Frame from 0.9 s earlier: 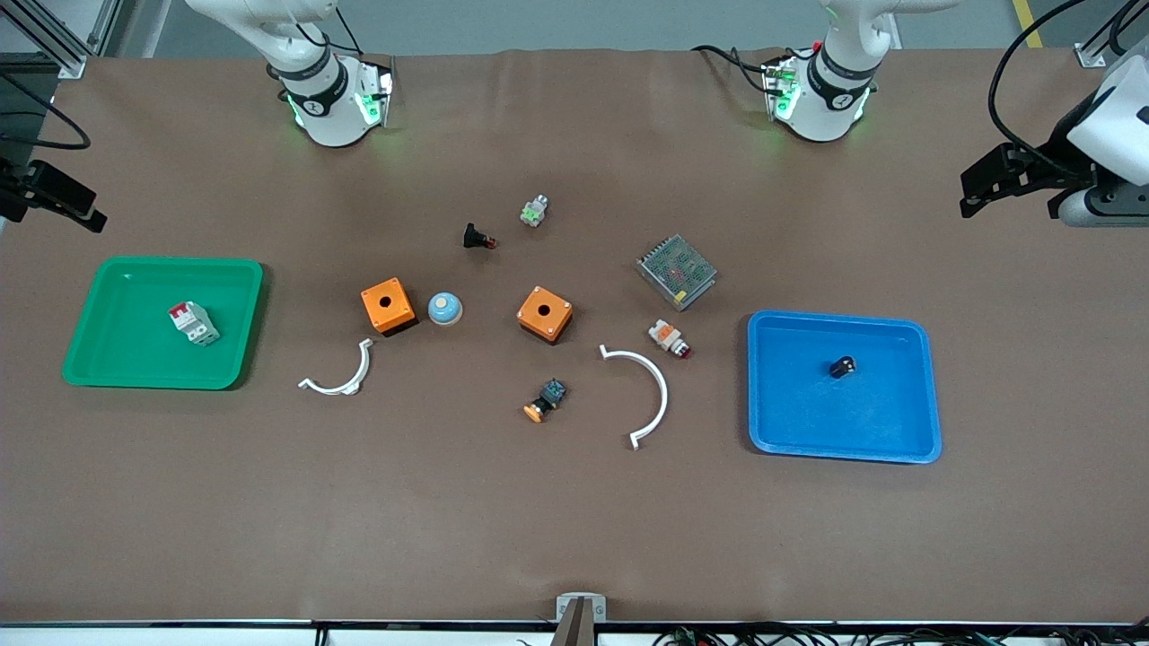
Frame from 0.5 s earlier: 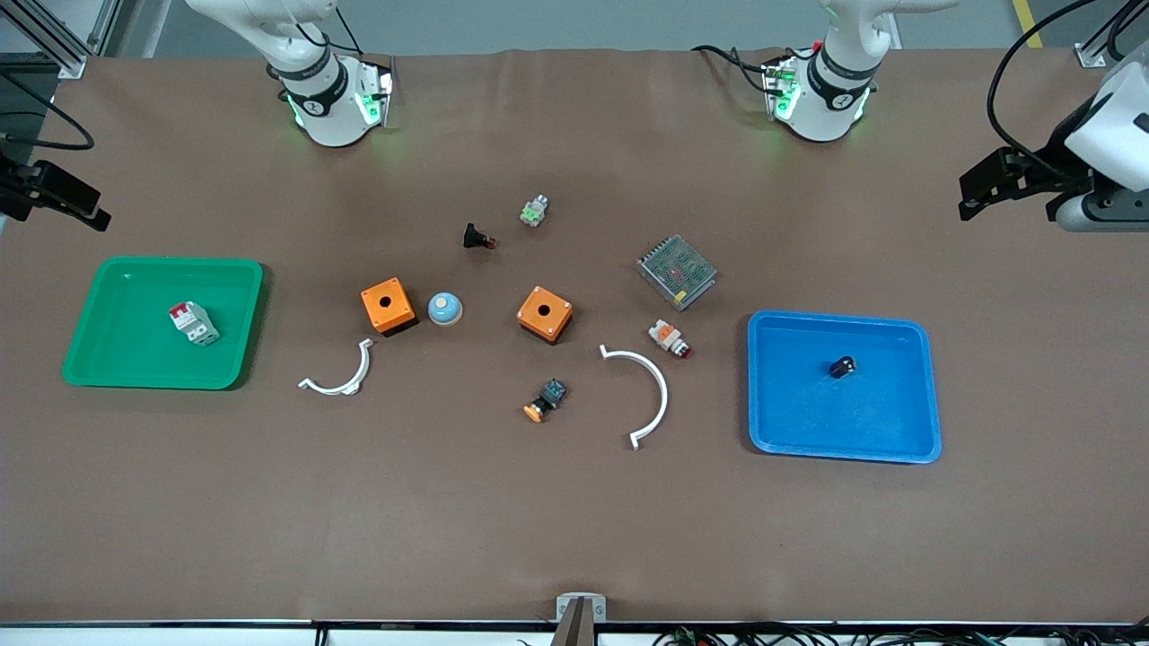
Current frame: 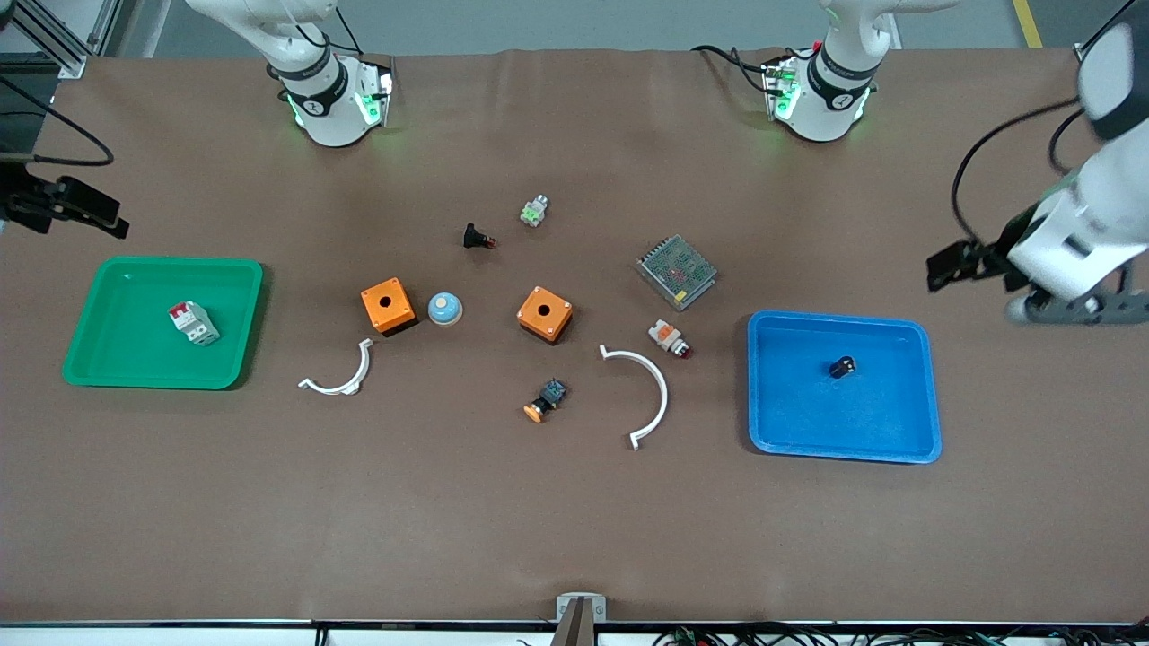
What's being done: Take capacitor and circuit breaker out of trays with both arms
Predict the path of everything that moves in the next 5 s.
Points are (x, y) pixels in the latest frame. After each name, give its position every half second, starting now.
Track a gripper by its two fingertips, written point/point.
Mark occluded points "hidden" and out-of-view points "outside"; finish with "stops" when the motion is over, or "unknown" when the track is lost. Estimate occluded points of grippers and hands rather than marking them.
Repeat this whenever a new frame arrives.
white and red circuit breaker: (194, 323) (194, 323) (194, 323) (194, 326) (215, 340) (288, 356) (356, 363) (390, 368) stops
small black capacitor: (842, 366) (842, 366) (842, 366) (839, 365) (827, 360) hidden hidden hidden hidden (596, 271) (596, 271)
robot's left gripper: (930, 291)/(999, 291) (861, 351)/(916, 352) (832, 368)/(871, 368) (825, 369)/(856, 368) (833, 373)/(850, 373) (750, 340)/(768, 338) (629, 286)/(646, 281) (585, 271)/(600, 266) (579, 282)/(607, 271) (665, 353)/(714, 328) (834, 360)/(895, 334)
robot's right gripper: (53, 230)/(124, 233) (97, 316)/(152, 303) (161, 332)/(203, 315) (178, 324)/(205, 311) (180, 341)/(199, 332) (274, 349)/(293, 351) (371, 357)/(389, 364) (374, 359)/(402, 371) (259, 357)/(308, 367) (144, 297)/(205, 305) (97, 256)/(162, 265)

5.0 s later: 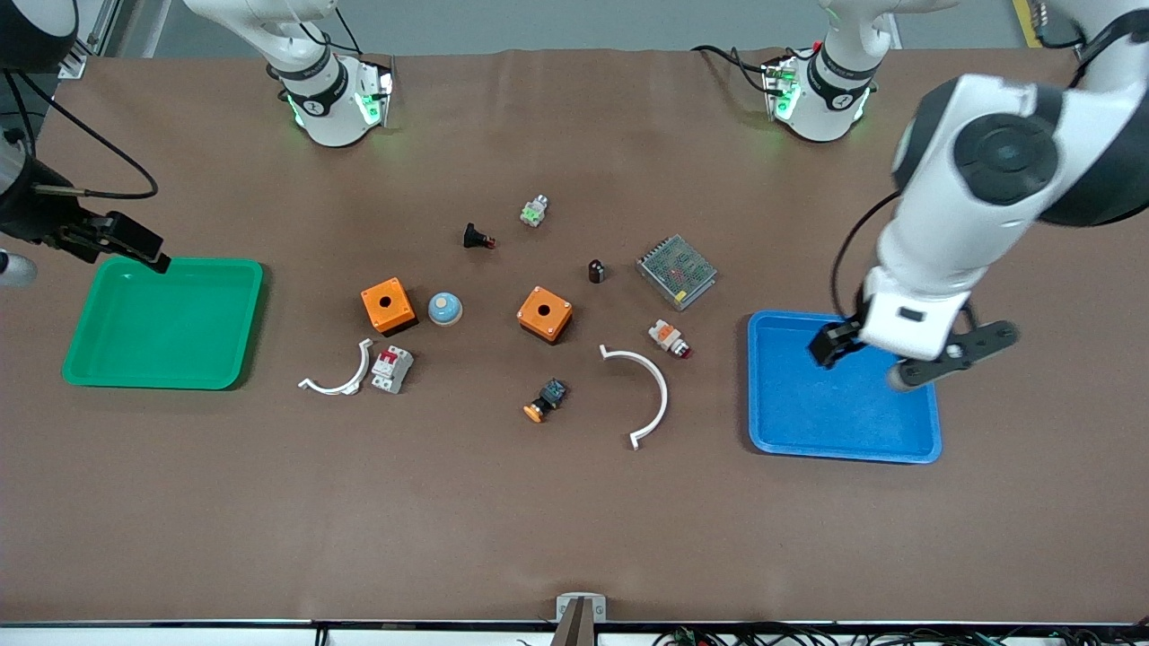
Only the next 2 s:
robot's left gripper: (827, 362)/(887, 336) (920, 295)/(994, 280) (963, 223)/(1038, 214) (951, 210)/(1026, 204) (955, 204)/(1031, 200)
robot's right gripper: (99, 257)/(164, 266) (93, 248)/(160, 256) (71, 245)/(140, 253) (51, 223)/(123, 231) (48, 221)/(120, 230)

